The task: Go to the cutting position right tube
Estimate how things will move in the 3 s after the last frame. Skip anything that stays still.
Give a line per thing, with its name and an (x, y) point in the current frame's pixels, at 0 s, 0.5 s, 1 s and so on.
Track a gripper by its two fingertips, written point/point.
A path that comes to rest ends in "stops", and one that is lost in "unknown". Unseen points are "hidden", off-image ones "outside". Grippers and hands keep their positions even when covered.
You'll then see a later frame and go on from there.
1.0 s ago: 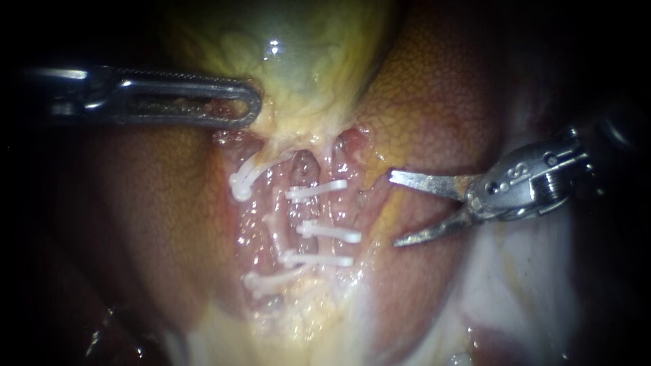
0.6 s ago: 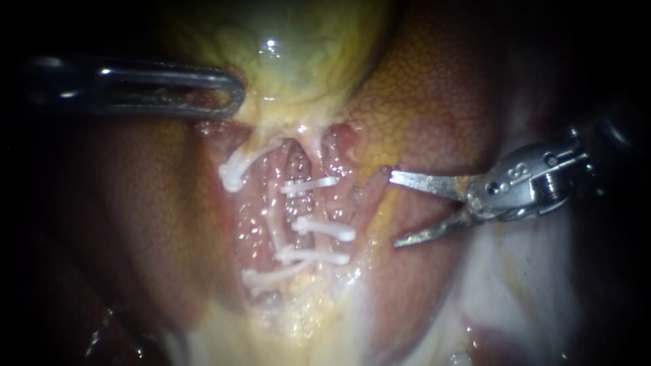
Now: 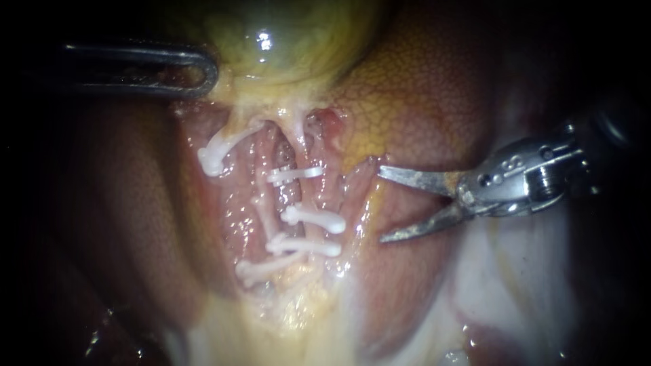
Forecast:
right gripper: (378, 171)/(380, 240) (352, 165)/(344, 220) (325, 166)/(317, 216) (319, 185)/(309, 226) (300, 193)/(292, 231) (244, 196)/(268, 235) (237, 195)/(269, 236)

